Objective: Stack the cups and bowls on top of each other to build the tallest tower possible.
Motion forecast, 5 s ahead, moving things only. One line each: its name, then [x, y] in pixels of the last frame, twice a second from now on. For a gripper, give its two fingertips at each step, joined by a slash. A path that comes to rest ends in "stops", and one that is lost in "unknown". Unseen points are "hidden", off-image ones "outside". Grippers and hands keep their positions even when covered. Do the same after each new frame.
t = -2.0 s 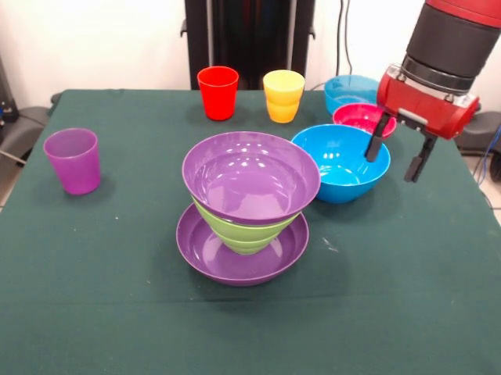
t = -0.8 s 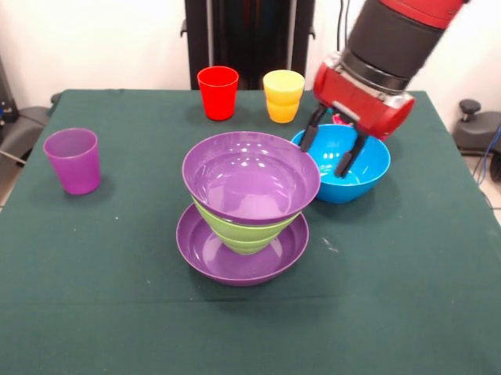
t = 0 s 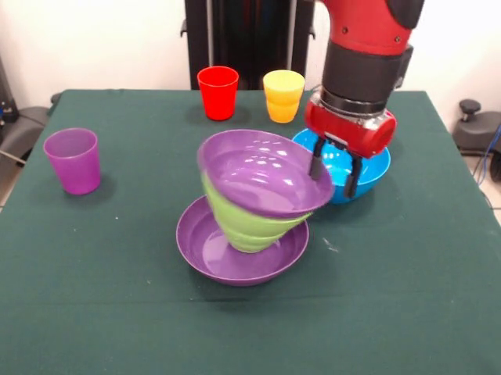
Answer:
purple plate: [265, 175] [360, 202] [406, 273] [399, 277] [378, 263] [377, 259] [374, 259] [352, 266] [317, 305] [333, 319] [339, 322]
large green bowl: [257, 203] [337, 214] [368, 277] [367, 286] [358, 281] [359, 276] [356, 277] [344, 297] [321, 331] [333, 335] [338, 338]
small green bowl: [251, 228] [298, 223] [261, 234] [246, 234] [241, 234] [240, 234] [240, 234] [234, 234] stops
purple plate: [243, 237] [278, 220] [251, 252] [240, 253] [235, 253] [234, 253] [234, 253] [222, 251] stops
large blue bowl: [341, 162] [342, 152] stops
small pink bowl: [364, 125] hidden [380, 122] [380, 122] [380, 122] [380, 122] [380, 122] hidden [380, 122] [380, 122] hidden
gripper: [343, 195]/[319, 181] [392, 179]/[368, 167] [446, 141]/[419, 133] [472, 110]/[442, 104] [477, 110]/[446, 104] [485, 120]/[453, 114] [437, 215]/[405, 206] [346, 283]/[316, 270] [315, 297]/[284, 283] [315, 316]/[282, 301] [320, 334]/[285, 318]

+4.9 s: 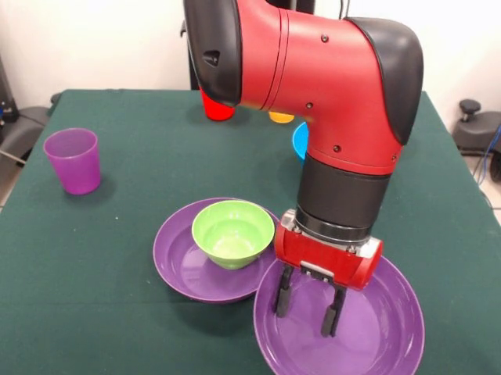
purple plate: [339, 322] [341, 325] [357, 347] [372, 363] [383, 371] [390, 371] [393, 334] [384, 295] [396, 274] [393, 297] [391, 303]
large green bowl: [337, 337] [339, 341] [354, 357] [364, 368] hidden hidden [384, 337] [378, 321] [391, 305] [386, 315] [384, 318]
gripper: [319, 331]/[285, 316] [325, 340]/[290, 324] outside/[309, 360] outside outside outside outside [391, 269]/[362, 251] [392, 227]/[365, 209] [394, 208]/[367, 191] [420, 186]/[392, 170]

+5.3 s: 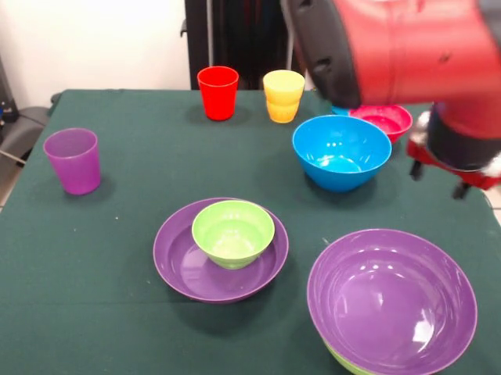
gripper: [453, 198]/[423, 183] outside outside outside outside outside/[486, 223] [493, 264]/[444, 251] [453, 289]/[408, 275] [433, 325]/[390, 311] [396, 358]/[354, 344] [400, 358]/[357, 343]

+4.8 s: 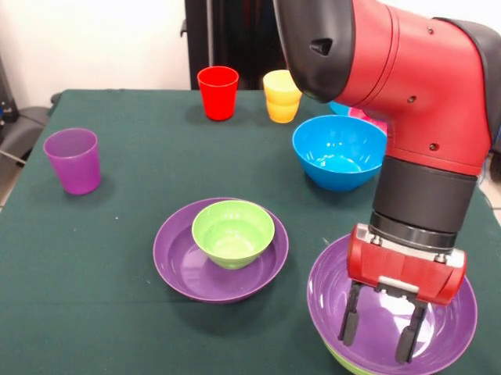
purple plate: [391, 303] [391, 303] [391, 303] [391, 303] [391, 303] [414, 262] [419, 249] [420, 252] [412, 253] [387, 256] [348, 265]
large green bowl: [384, 318] [384, 318] [384, 318] [384, 318] [384, 318] [406, 295] [412, 282] [414, 287] [408, 288] [389, 292] [360, 298]
gripper: [393, 360]/[352, 345] [415, 352]/[369, 337] [428, 338]/[380, 322] [421, 324]/[379, 308] [437, 311]/[399, 296] [424, 278]/[392, 264] [420, 283]/[390, 269] [422, 289]/[391, 275] [422, 288]/[391, 275] [394, 258]/[363, 244] [335, 222]/[305, 205]

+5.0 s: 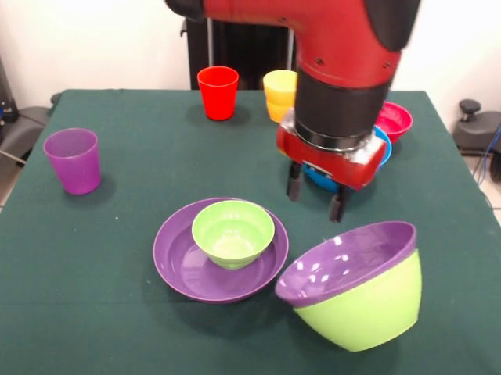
purple plate: [348, 265] [337, 268] stops
large green bowl: [360, 298] [355, 298] [356, 296] [356, 296] [356, 296] [356, 296] [356, 296] [357, 296] [361, 292] stops
gripper: [338, 223]/[308, 207] [318, 216]/[288, 199] [325, 198]/[294, 182] [328, 180]/[297, 164] [369, 196]/[331, 183] [450, 242]/[403, 232] [475, 254]/[429, 245] [455, 268]/[413, 258] [462, 253]/[421, 245] [489, 241]/[444, 234] outside/[461, 217]

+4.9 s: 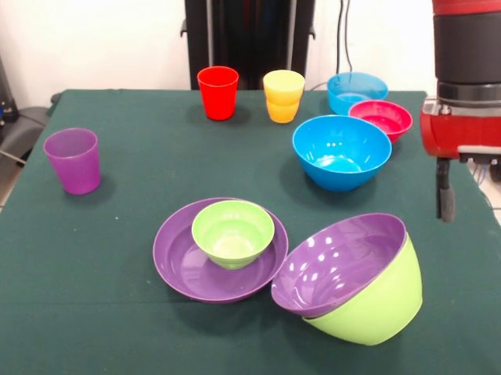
gripper: outside/[453, 223] outside/[454, 213] [429, 210]/[387, 202] [339, 203]/[308, 194] [332, 204]/[302, 195] [390, 192]/[355, 185] [435, 184]/[396, 178] [424, 193]/[385, 187] [408, 256]/[371, 247] [402, 264]/[366, 255] [413, 268]/[377, 260]

